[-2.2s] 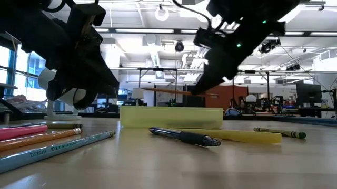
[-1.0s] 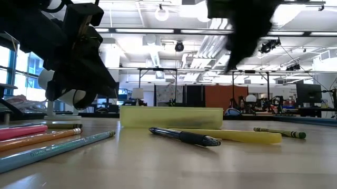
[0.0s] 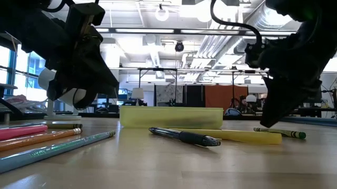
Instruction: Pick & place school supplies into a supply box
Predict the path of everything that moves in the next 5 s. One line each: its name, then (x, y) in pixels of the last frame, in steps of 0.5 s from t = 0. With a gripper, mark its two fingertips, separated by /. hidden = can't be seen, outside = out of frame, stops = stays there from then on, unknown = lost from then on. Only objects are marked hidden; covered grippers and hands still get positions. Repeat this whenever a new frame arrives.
green crayon: (280, 132) (284, 132) (278, 131) (212, 91) (198, 97) hidden hidden hidden hidden hidden hidden
robot's right gripper: (263, 126)/(266, 126) (268, 134)/(268, 133) (260, 132)/(260, 132) (184, 67)/(185, 67) (193, 99)/(193, 99) (181, 86)/(182, 88) (268, 43)/(263, 52) outside outside outside outside

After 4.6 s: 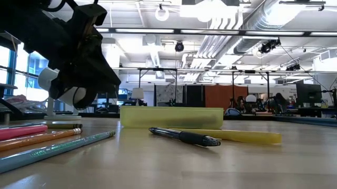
grey pen: hidden hidden hidden hidden (330, 137) (256, 116) (164, 91) (165, 95) hidden hidden hidden
robot's left gripper: (115, 90)/(120, 82) (115, 90)/(120, 82) (116, 89)/(121, 81) (116, 89)/(121, 81) (116, 89)/(121, 81) (116, 89)/(121, 81) (115, 91)/(120, 83) (107, 92)/(109, 84) (92, 95)/(92, 89) (71, 110)/(67, 110) (73, 129)/(70, 131)
robot's right gripper: outside outside outside outside outside (205, 67)/(205, 67) (156, 84)/(156, 84) (160, 93)/(161, 92) (164, 36)/(164, 39) (214, 5)/(208, 17) (226, 9)/(219, 22)

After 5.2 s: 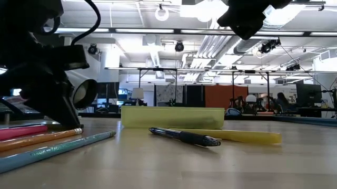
olive crayon: (60, 126) (66, 127) (114, 73) (144, 81) hidden hidden hidden hidden hidden hidden hidden
yellow highlighter: (227, 135) (227, 135) (227, 135) (227, 135) (227, 135) (227, 135) (227, 135) (226, 135) (229, 135) (229, 135) (212, 99)
robot's left gripper: (78, 134)/(75, 136) (85, 132)/(85, 132) (130, 67)/(131, 67) (161, 82)/(163, 81) (171, 115)/(175, 115) (181, 82)/(187, 79) (185, 70)/(191, 66) (181, 75)/(188, 71) (180, 77)/(186, 73) (179, 77)/(186, 73) (178, 48)/(184, 42)
robot's right gripper: (227, 7)/(219, 20) (227, 7)/(219, 20) (226, 4)/(218, 18) (244, 3)/(234, 21) (246, 10)/(235, 26) (246, 84)/(236, 88) (224, 131)/(223, 128) (216, 109)/(215, 108) (232, 119)/(229, 118) (231, 150)/(230, 144) (229, 125)/(228, 123)

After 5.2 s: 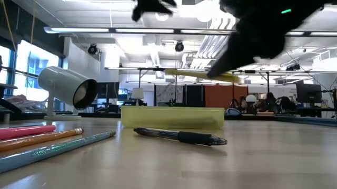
yellow highlighter: (202, 75) (185, 112) hidden hidden hidden hidden hidden hidden hidden hidden hidden
pink highlighter: (24, 132) (24, 132) (24, 132) (24, 132) (24, 132) (24, 132) (26, 132) (29, 133) (32, 133) (36, 134) (38, 135)
slim black pen: (20, 128) (20, 128) (20, 128) (20, 128) (20, 128) (20, 128) (23, 128) (26, 129) (29, 129) (31, 129) (40, 129)
robot's left gripper: (173, 13)/(177, 4) (162, 16)/(166, 7) (146, 29)/(149, 21) (42, 30)/(41, 18) outside outside/(0, 111) outside outside outside outside (27, 128)/(28, 128)
robot's right gripper: (204, 76)/(205, 76) (184, 108)/(185, 107) (177, 72)/(178, 72) (197, 29)/(195, 35) (207, 26)/(203, 34) (211, 31)/(208, 39) (214, 32)/(210, 40) (219, 34)/(214, 42) stops

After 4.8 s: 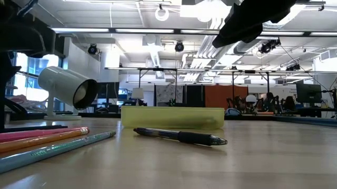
orange pencil with eraser: (41, 140) (41, 140) (41, 140) (41, 140) (41, 140) (44, 141) (47, 142) stops
slim black pen: (32, 129) (43, 129) (45, 129) (45, 129) (45, 129) hidden hidden hidden hidden (48, 119) (44, 119)
robot's left gripper: (1, 143)/(4, 143) (98, 84)/(99, 84) (99, 86)/(106, 81) (55, 68)/(57, 66) (62, 109)/(65, 109) (76, 116)/(85, 116) (74, 146)/(83, 148) (80, 142)/(90, 144) (76, 146)/(78, 146) (101, 126)/(103, 126) (93, 127)/(104, 130)
robot's right gripper: (220, 35)/(215, 43) (218, 36)/(214, 43) (227, 44)/(221, 50) (229, 52)/(224, 57) (225, 48)/(221, 53) (226, 48)/(222, 54) (226, 47)/(221, 53) (225, 46)/(221, 53) (225, 46)/(221, 53) (228, 46)/(222, 53) (212, 50)/(209, 57)

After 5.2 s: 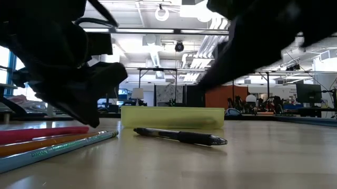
black pen with rubber grip: (180, 136) (181, 136) (183, 136) (185, 135) (185, 136) (171, 135) (182, 124) (167, 82) (176, 112) hidden hidden
pink highlighter: (40, 133) (39, 134) (38, 134) (38, 134) (38, 134) (38, 134) (38, 134) (38, 134) (34, 134) (27, 134) (26, 134)
robot's left gripper: (87, 123)/(97, 126) (82, 121)/(90, 125) (82, 121)/(90, 125) (82, 122)/(91, 126) (82, 123)/(91, 127) (82, 123)/(91, 127) (82, 123)/(91, 127) (86, 123)/(95, 127) (82, 124)/(91, 128) (63, 61)/(66, 65) (32, 79)/(35, 82)
robot's right gripper: (197, 91)/(195, 93) (169, 137)/(172, 131) (160, 106)/(167, 105) (178, 121)/(187, 121) (175, 134)/(185, 133) (194, 155)/(195, 154) (195, 122)/(195, 122) (175, 83)/(175, 83) (175, 114)/(176, 113) (163, 75)/(165, 75) (193, 23)/(193, 30)

